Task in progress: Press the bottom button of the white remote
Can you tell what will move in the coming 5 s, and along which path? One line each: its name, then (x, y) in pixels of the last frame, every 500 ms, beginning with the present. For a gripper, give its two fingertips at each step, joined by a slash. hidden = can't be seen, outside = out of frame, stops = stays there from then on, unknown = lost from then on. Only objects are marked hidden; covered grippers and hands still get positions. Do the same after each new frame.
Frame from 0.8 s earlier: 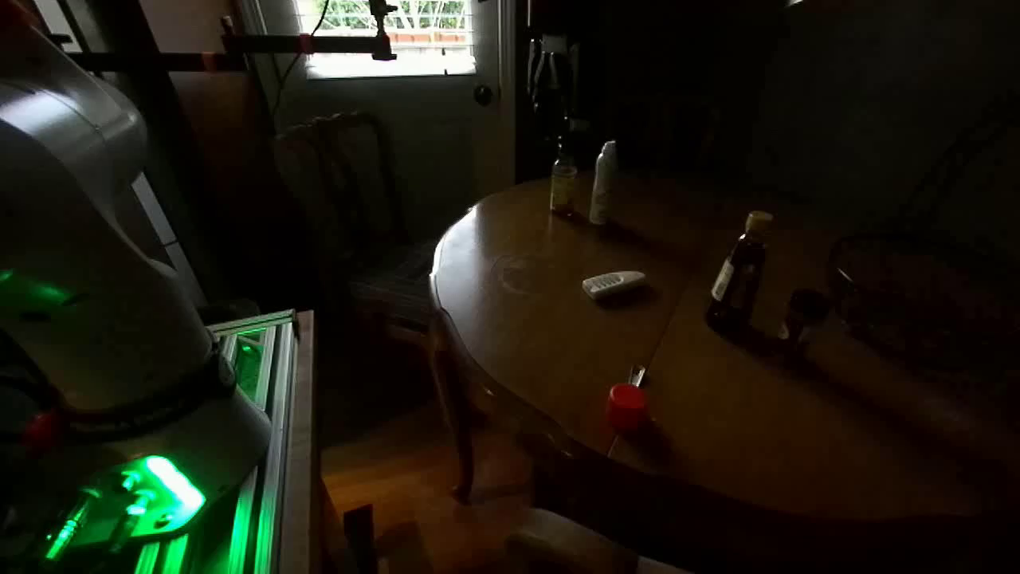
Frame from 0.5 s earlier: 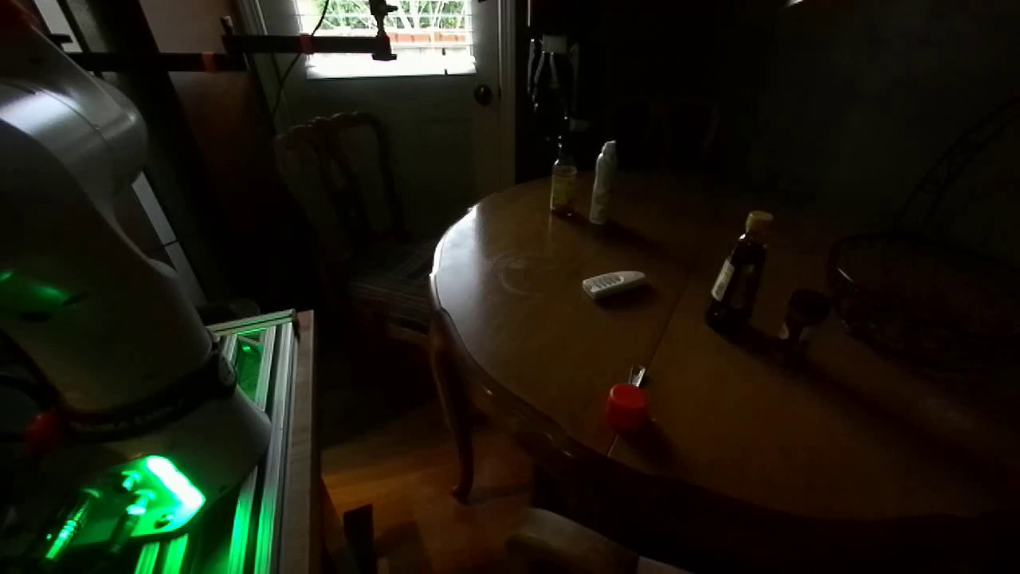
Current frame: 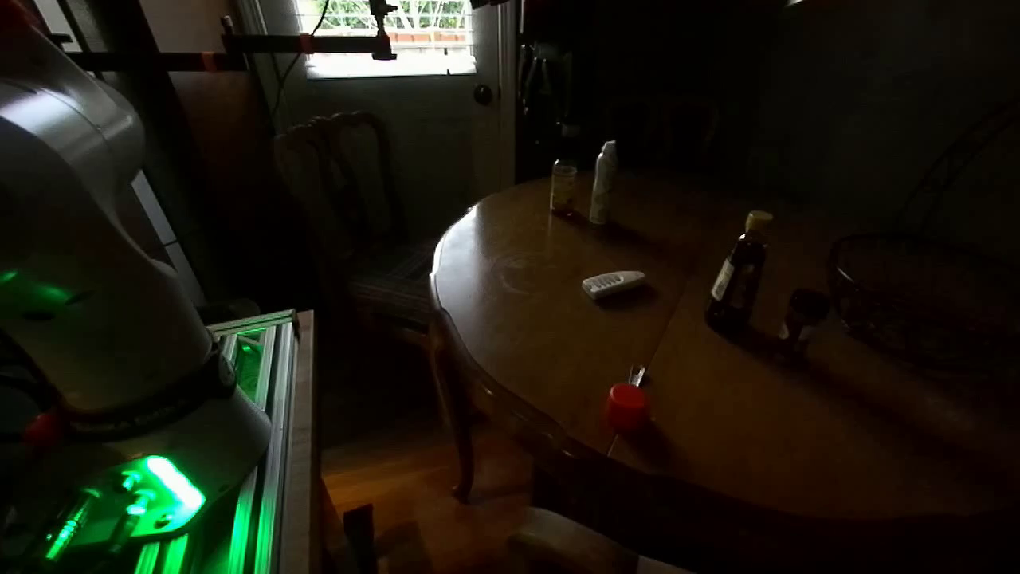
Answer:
gripper: (565, 158)/(535, 142) (512, 203)/(485, 188) (525, 232)/(517, 227) (562, 237)/(562, 237) (573, 244)/(573, 244) (586, 255)/(586, 255) (591, 273)/(591, 273) (601, 278)/(600, 278) (607, 282)/(607, 282) stops

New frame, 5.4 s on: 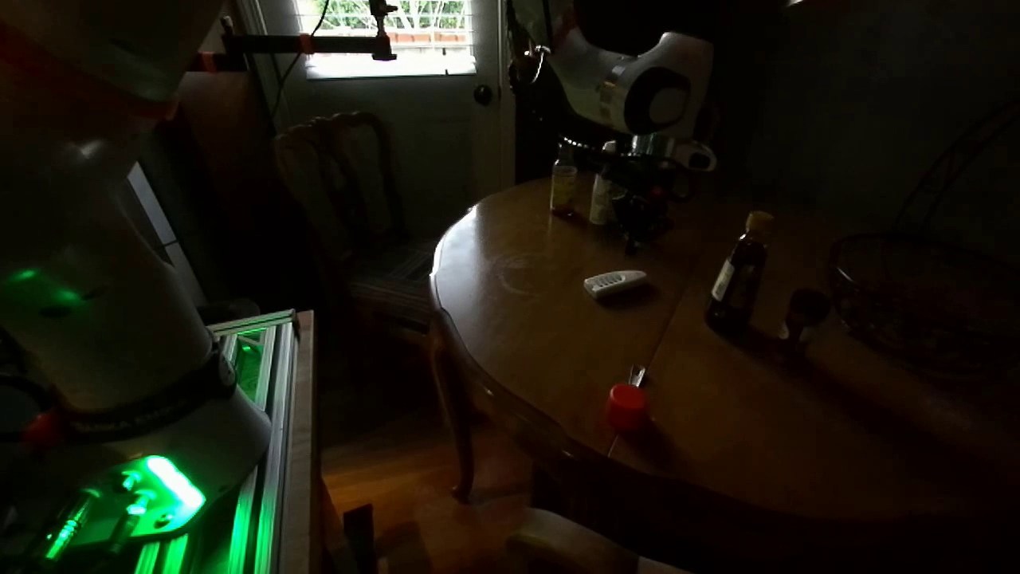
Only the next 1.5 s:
gripper: (633, 255)/(632, 254) (657, 229)/(635, 215) (654, 190)/(610, 165) (636, 176)/(588, 148)

